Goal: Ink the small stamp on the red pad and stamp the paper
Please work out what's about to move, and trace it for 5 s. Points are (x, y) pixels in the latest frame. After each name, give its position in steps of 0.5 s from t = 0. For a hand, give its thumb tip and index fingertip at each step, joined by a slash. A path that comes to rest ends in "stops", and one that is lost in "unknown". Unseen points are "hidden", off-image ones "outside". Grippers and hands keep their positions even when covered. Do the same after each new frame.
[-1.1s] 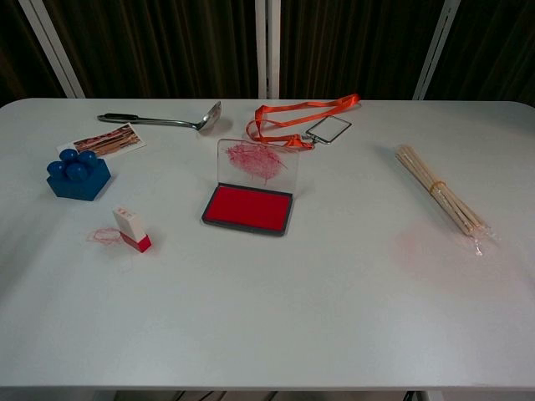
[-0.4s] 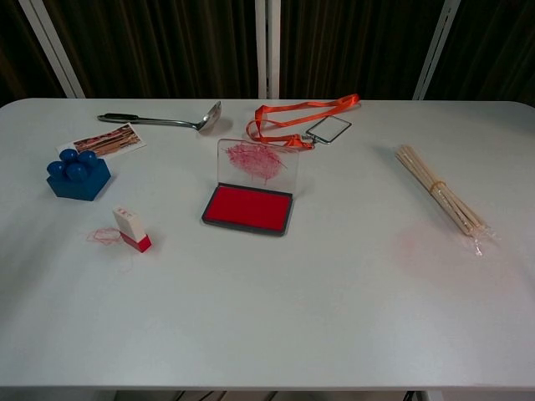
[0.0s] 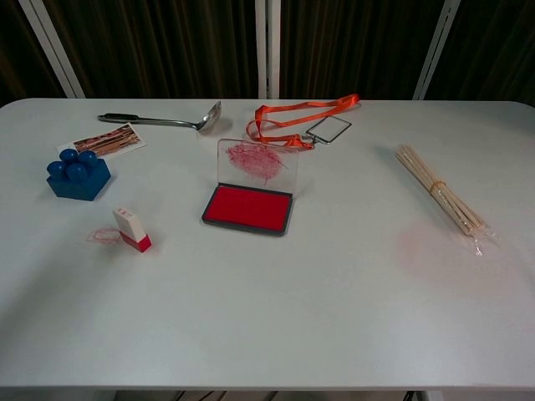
small white and red stamp: (132, 229) (132, 229) (132, 229) (132, 229) (133, 228) (131, 227) (132, 220) (158, 193) (234, 172) (258, 187) (259, 192)
silver and black robot hand: outside (93, 223)/(139, 166) (119, 238)/(151, 207) (125, 236)/(147, 217) (131, 236)/(144, 222) (133, 234)/(142, 222) (136, 227)/(142, 215) (164, 199)/(169, 186) (241, 175)/(246, 163) (266, 191)/(271, 181) (267, 199)/(271, 188)

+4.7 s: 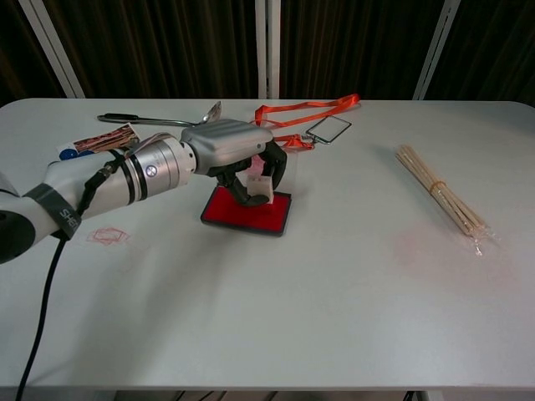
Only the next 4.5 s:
small white and red stamp: (260, 193) (258, 191) (248, 163) (165, 196) (118, 215) (107, 220) stops
silver and black robot hand: (268, 199)/(273, 188) (267, 199)/(270, 188) (257, 167)/(261, 156) (173, 201)/(177, 189) (126, 220)/(130, 208) (115, 224)/(118, 212) (111, 226)/(115, 215) (110, 226)/(118, 216) (106, 226)/(120, 212) (64, 215)/(90, 163)

